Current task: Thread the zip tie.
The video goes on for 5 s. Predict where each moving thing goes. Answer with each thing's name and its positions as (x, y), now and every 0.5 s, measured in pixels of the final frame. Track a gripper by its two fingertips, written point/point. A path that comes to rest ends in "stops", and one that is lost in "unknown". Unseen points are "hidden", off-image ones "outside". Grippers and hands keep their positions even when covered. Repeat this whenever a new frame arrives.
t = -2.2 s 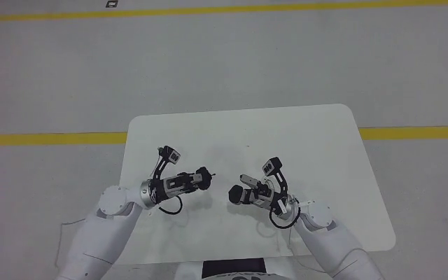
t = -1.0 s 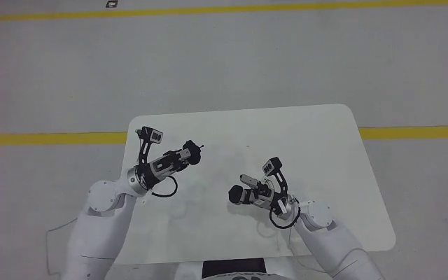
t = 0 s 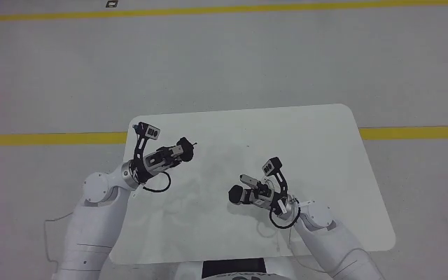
robot's right gripper: (242, 176)/(229, 194) (237, 181)/(239, 192) (235, 201)/(249, 199) (229, 210)/(250, 199) (229, 210)/(258, 192) (229, 210)/(258, 192) (232, 204)/(265, 186) (234, 198)/(269, 184) (238, 200)/(273, 188) (239, 198)/(274, 187) (240, 196)/(274, 184)

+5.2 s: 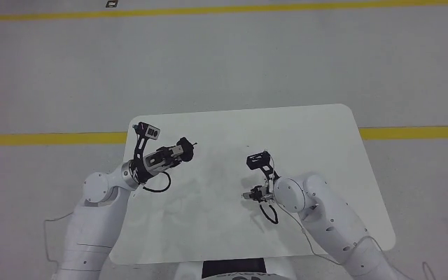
robot's right gripper: (242, 196)/(275, 185) (250, 194)/(269, 189) (256, 192)/(268, 189) (257, 191)/(268, 188) (258, 190)/(270, 188) (261, 190)/(266, 189) stops

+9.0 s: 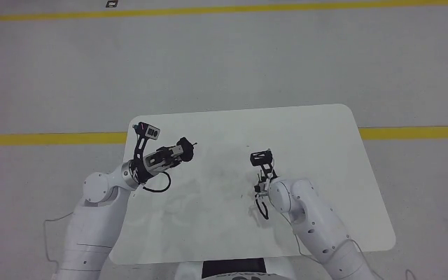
black zip tie: (260, 186) (259, 186) (259, 186) (259, 185) (260, 184) (260, 182) (259, 182) (233, 177) (231, 173) (222, 157) (220, 150)
robot's right gripper: (259, 184)/(261, 184) (258, 184)/(260, 184) (258, 185)/(261, 184) (259, 185)/(261, 185) (261, 184)/(261, 184) (261, 182)/(261, 182) (257, 181)/(258, 181) (231, 176)/(231, 176) (231, 175)/(231, 175) (216, 153)/(216, 152) (216, 151)/(216, 150)

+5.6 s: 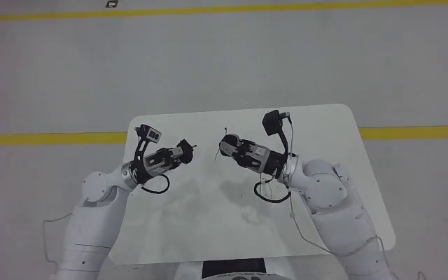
black zip tie: (186, 150) (183, 159) (183, 161) (182, 163) (183, 164) (180, 164) (179, 163) stops
black zip tie: (222, 144) (218, 141) (206, 143) (197, 144) (194, 142) (191, 144) (192, 144) (191, 143) (192, 143) (192, 149) (191, 154)
robot's left gripper: (193, 148)/(192, 148) (190, 158)/(190, 158) (191, 161)/(191, 161) (189, 162)/(189, 162) (191, 163)/(191, 163) (189, 164)/(189, 163) (186, 162)/(186, 162) stops
robot's right gripper: (219, 144)/(219, 144) (214, 141)/(214, 141) (208, 142)/(208, 142) (195, 145)/(195, 145) (192, 140)/(192, 140) (188, 143)/(189, 143) (189, 143)/(189, 142) (188, 143)/(188, 143) (190, 142)/(190, 141) (191, 149)/(192, 149) (189, 155)/(189, 154)

